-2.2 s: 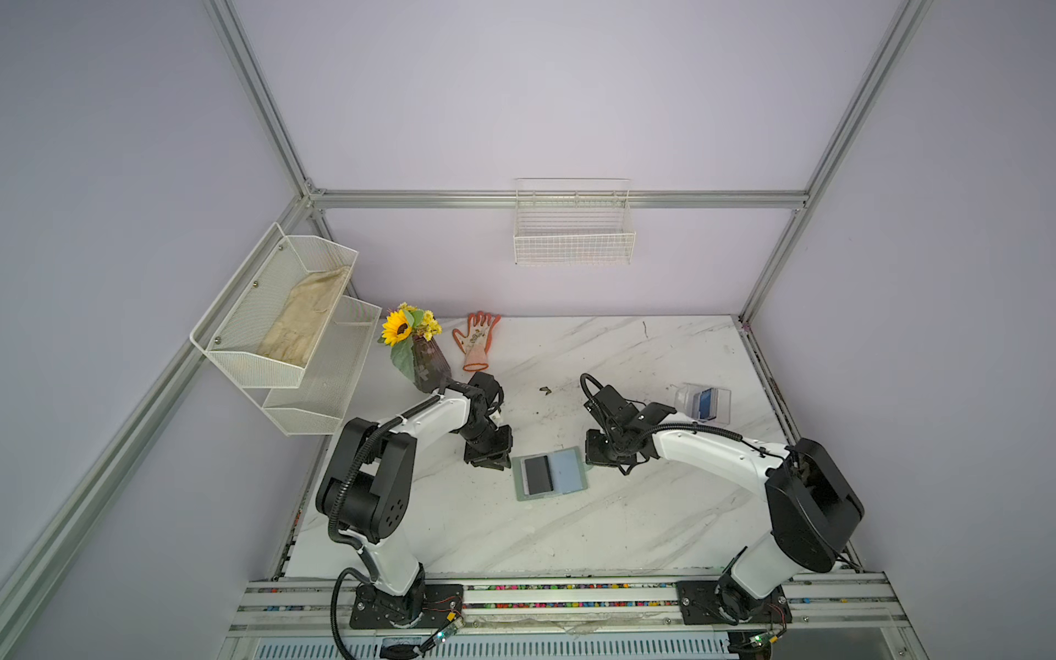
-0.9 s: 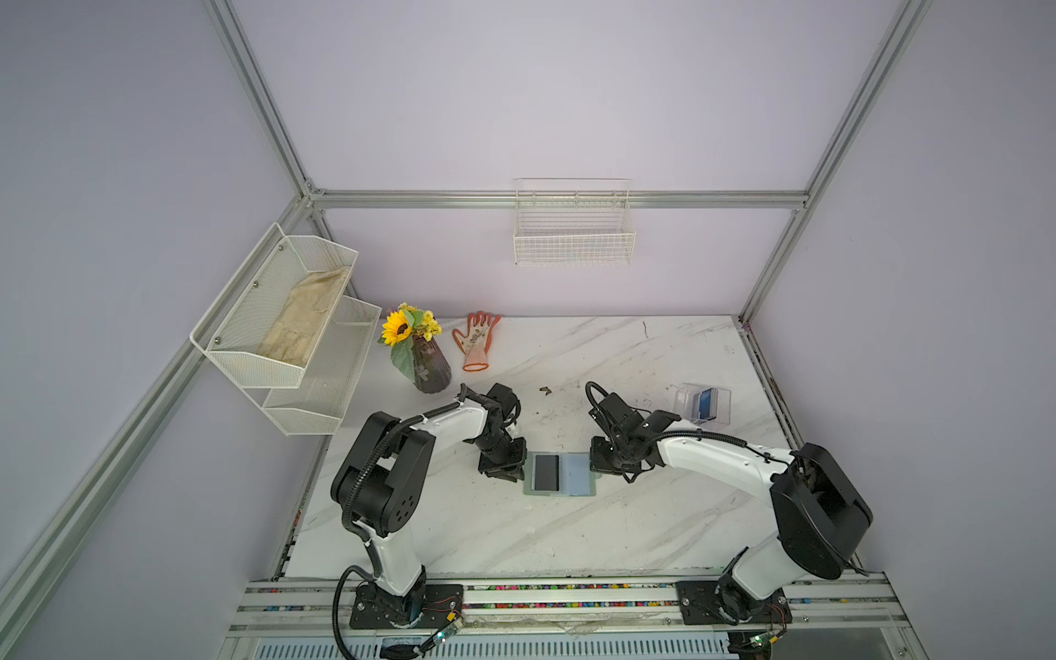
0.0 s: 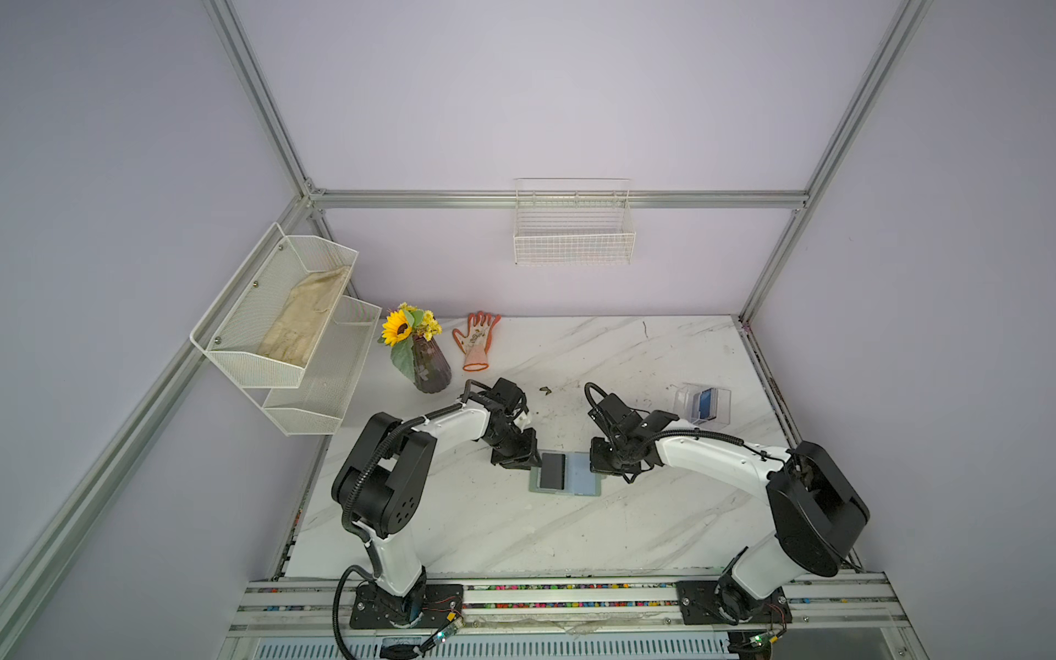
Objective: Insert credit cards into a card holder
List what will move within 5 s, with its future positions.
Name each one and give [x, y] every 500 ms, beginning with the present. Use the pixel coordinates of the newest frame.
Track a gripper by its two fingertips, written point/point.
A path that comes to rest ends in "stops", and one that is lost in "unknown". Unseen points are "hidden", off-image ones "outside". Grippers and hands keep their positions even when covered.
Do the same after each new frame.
green card holder: [564, 474] [566, 474] [567, 474] [570, 471] [577, 464] [589, 464] [583, 462] [559, 455] [546, 453] stops
robot's left gripper: [532, 467]/[541, 465] [530, 474]/[539, 472] [532, 476]/[537, 475] [537, 472]/[537, 472] [551, 453]/[551, 453] [579, 458]/[579, 458] [571, 447]/[571, 447] [540, 431]/[540, 431] [552, 454]/[552, 454] [556, 454]/[558, 453] [535, 415]/[537, 414]
robot's right gripper: [600, 465]/[600, 465] [601, 466]/[601, 466] [601, 466]/[601, 466] [599, 465]/[599, 465] [589, 457]/[589, 457] [593, 463]/[593, 463] [585, 450]/[585, 450] [563, 445]/[563, 445] stops

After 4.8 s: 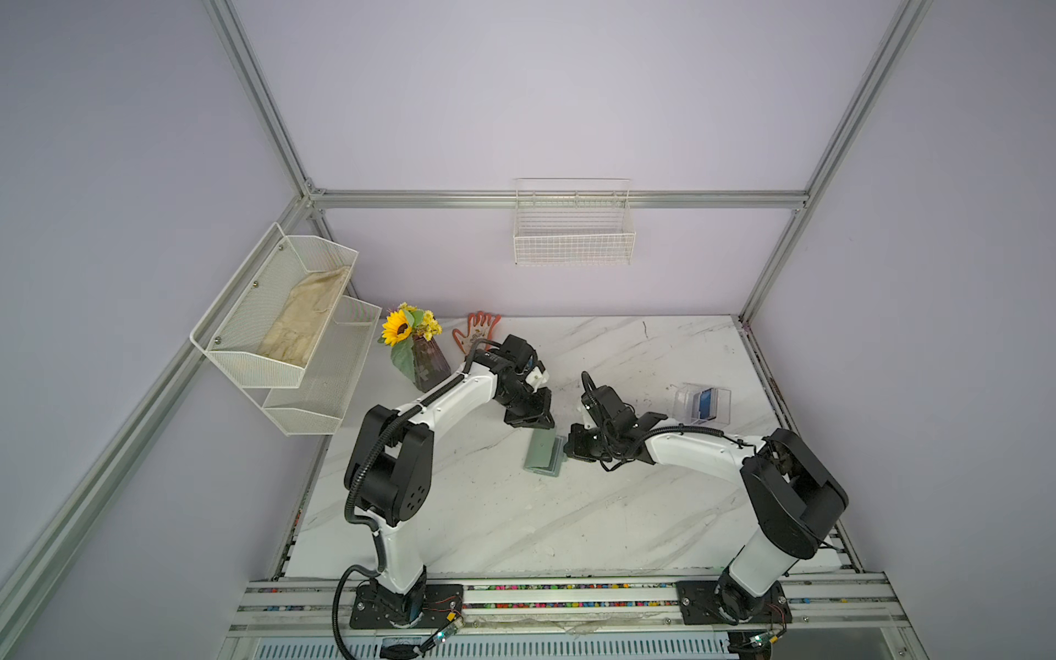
robot's left gripper: [552, 426]/[554, 425] [538, 425]/[538, 425] [543, 441]/[543, 441] stops

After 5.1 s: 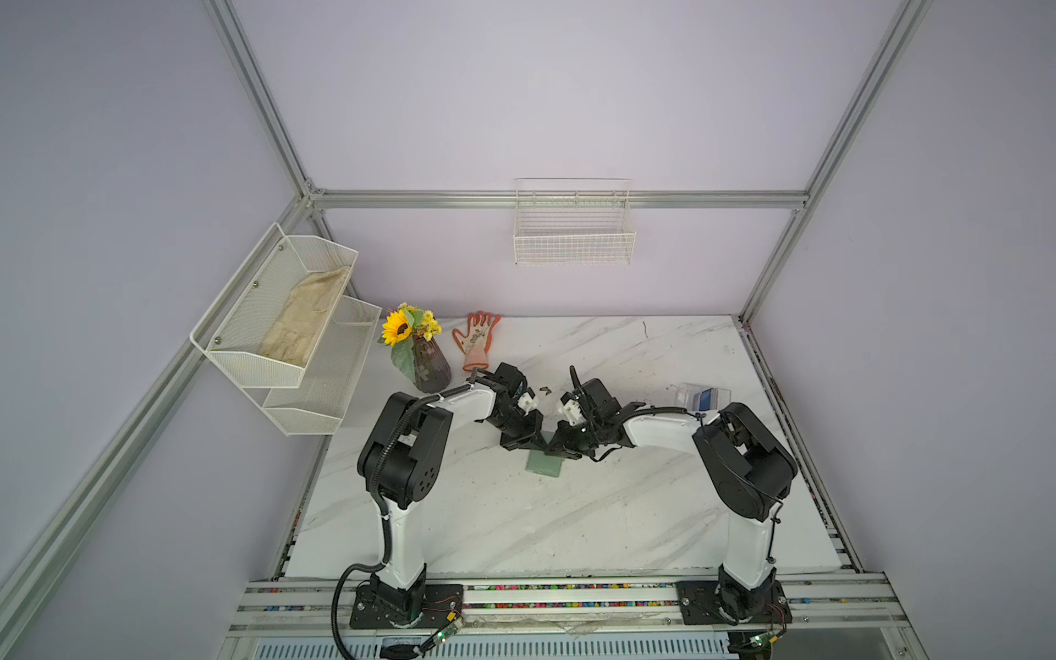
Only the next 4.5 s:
robot's left gripper: [546, 447]/[546, 447] [546, 447]/[546, 447] [547, 447]/[547, 447] [547, 447]/[547, 447] [547, 445]/[548, 444] [534, 432]/[539, 430] [496, 418]/[514, 413] [441, 370]/[470, 370] [404, 377]/[439, 375] [391, 392]/[428, 387]
robot's right gripper: [547, 452]/[549, 452] [546, 453]/[548, 454] [551, 447]/[553, 448] [551, 448]/[553, 449] [560, 436]/[562, 437] [577, 408]/[583, 409] [645, 351]/[666, 354] [692, 364]/[726, 370] [676, 385]/[707, 389] [675, 380]/[707, 384]

